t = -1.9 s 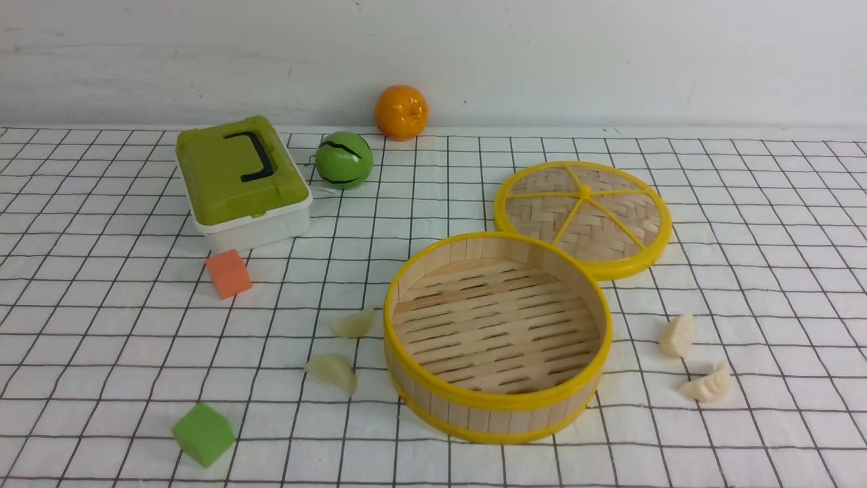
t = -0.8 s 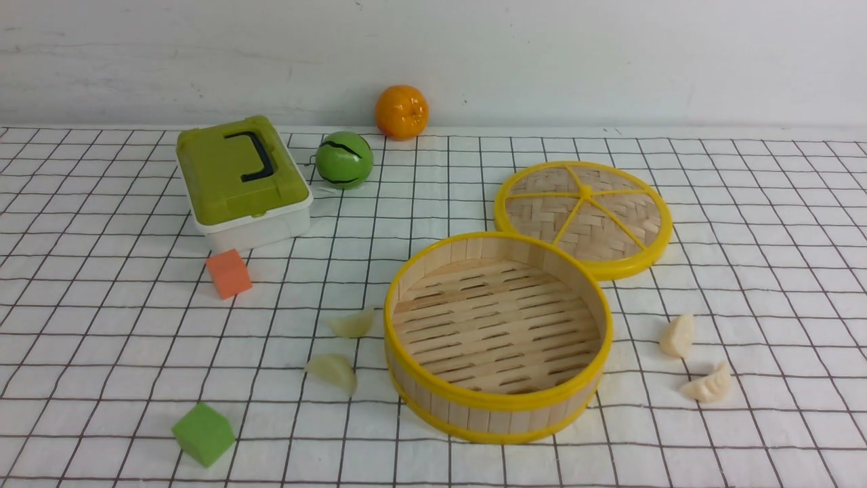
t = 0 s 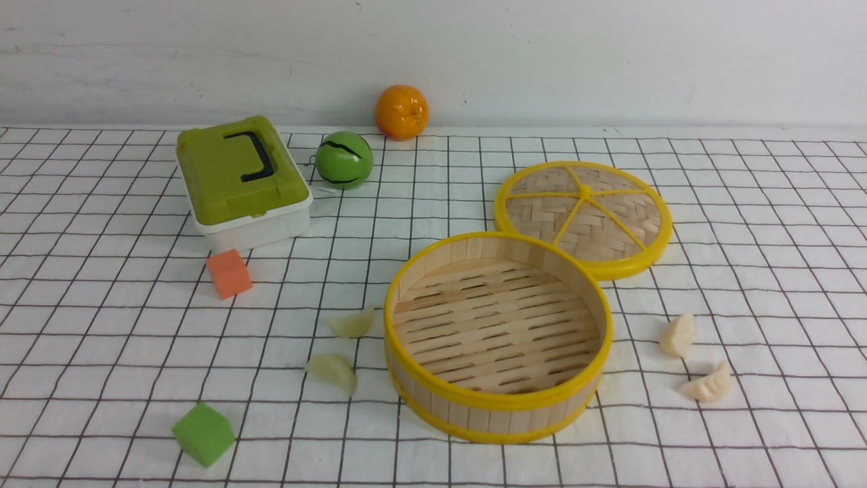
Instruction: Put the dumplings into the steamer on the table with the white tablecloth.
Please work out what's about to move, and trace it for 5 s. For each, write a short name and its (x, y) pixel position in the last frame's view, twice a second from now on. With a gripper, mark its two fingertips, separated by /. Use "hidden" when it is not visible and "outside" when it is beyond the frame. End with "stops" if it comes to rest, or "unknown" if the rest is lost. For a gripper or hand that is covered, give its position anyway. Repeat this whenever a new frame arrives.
pale green dumpling: (332, 371) (332, 371) (332, 371) (332, 371) (332, 371) (363, 354) (439, 312) (516, 270) (505, 309) stops
robot's left gripper: outside outside/(36, 468) outside/(9, 414) (101, 449)/(102, 449) (282, 356)/(342, 346) (311, 379)/(356, 362) (305, 339)/(331, 333) (508, 260)/(536, 262) (500, 307)/(527, 309) (435, 164)/(496, 176) (249, 296)/(303, 285)
robot's right gripper: outside outside outside (852, 359)/(852, 359) (857, 391)/(858, 391) outside outside outside outside outside outside

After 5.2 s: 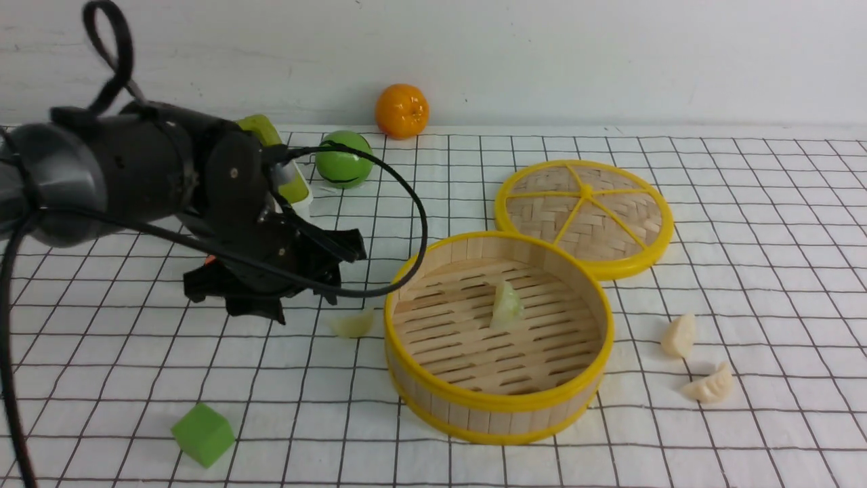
pale green dumpling: (354, 324) (354, 324) (346, 288) (339, 251) (411, 297) (467, 329) (470, 309) stops
cream white dumpling: (677, 336) (677, 336) (677, 336) (677, 336) (677, 336) (677, 336) (677, 336) (677, 336) (677, 336) (683, 330) (692, 321)
robot's left gripper: (281, 309)/(330, 297) (320, 323)/(362, 310) (337, 319)/(346, 316) (322, 220)/(322, 220) (449, 258)/(450, 258) (467, 287)/(469, 287) (384, 198)/(443, 215) (151, 241)/(227, 254) (20, 357)/(101, 358) (16, 362)/(96, 364) (17, 356)/(80, 358)
robot's right gripper: outside outside outside outside outside outside outside (762, 331)/(831, 323) (677, 318)/(733, 319) (649, 341)/(694, 345) (681, 285)/(707, 284)

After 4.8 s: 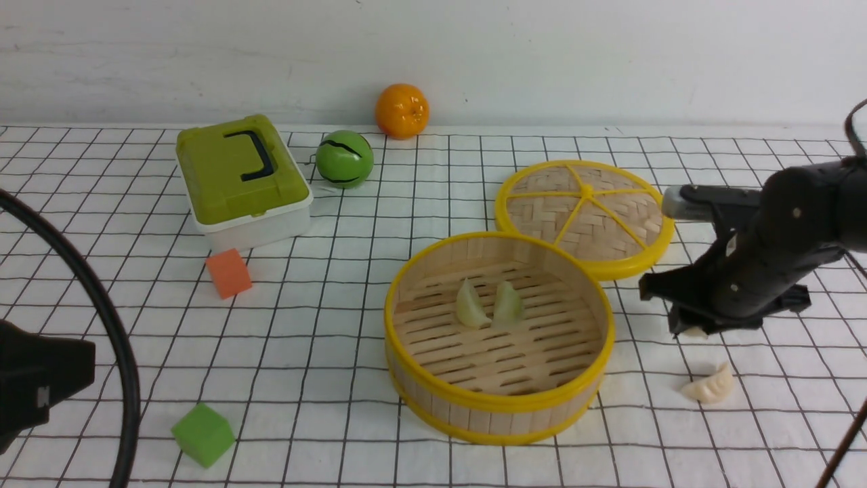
cream white dumpling: (692, 321) hidden hidden (466, 361) stops
cream white dumpling: (709, 384) (709, 384) (709, 384) (709, 384) (709, 384) (709, 384) (709, 385) (668, 379) (599, 367) (530, 355) (526, 350)
robot's left gripper: (14, 356)/(84, 359) (20, 356)/(78, 358) (18, 357)/(77, 362) (18, 357)/(76, 365) (21, 354)/(78, 362) (28, 342)/(84, 351) (28, 342)/(84, 351) (23, 351)/(80, 359) (26, 347)/(82, 355) stops
robot's right gripper: (669, 323)/(695, 325) (555, 317)/(580, 309) (464, 372)/(487, 361) (464, 358)/(516, 340) (694, 335)/(753, 332) (693, 351)/(753, 373) (687, 377)/(723, 393) (681, 315)/(701, 316) (528, 317)/(546, 313) (511, 355)/(547, 346) (587, 262)/(613, 251)

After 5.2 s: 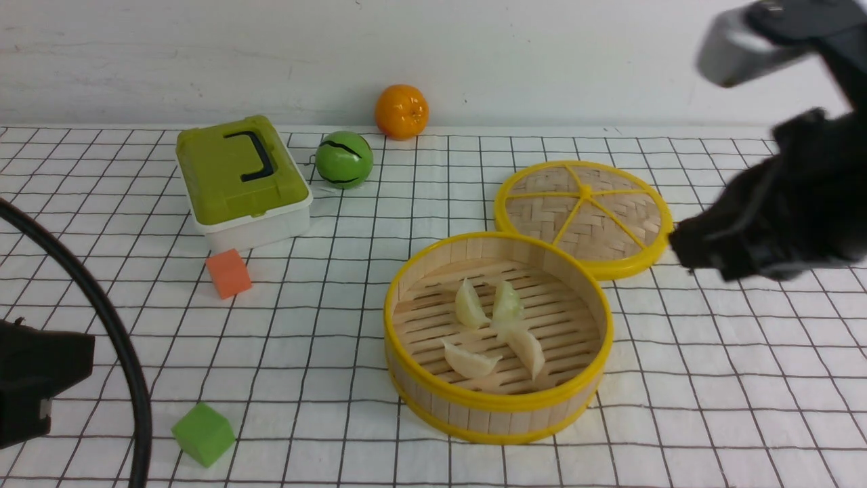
robot's left gripper: (28, 343)/(84, 351) (28, 342)/(84, 351) (28, 342)/(84, 351) (28, 342)/(84, 351) (28, 342)/(84, 351) (28, 342)/(84, 351) (28, 342)/(84, 351) (32, 349)/(86, 359) outside outside outside
robot's right gripper: (676, 250)/(684, 245) (857, 252)/(857, 252) outside outside outside outside outside stops

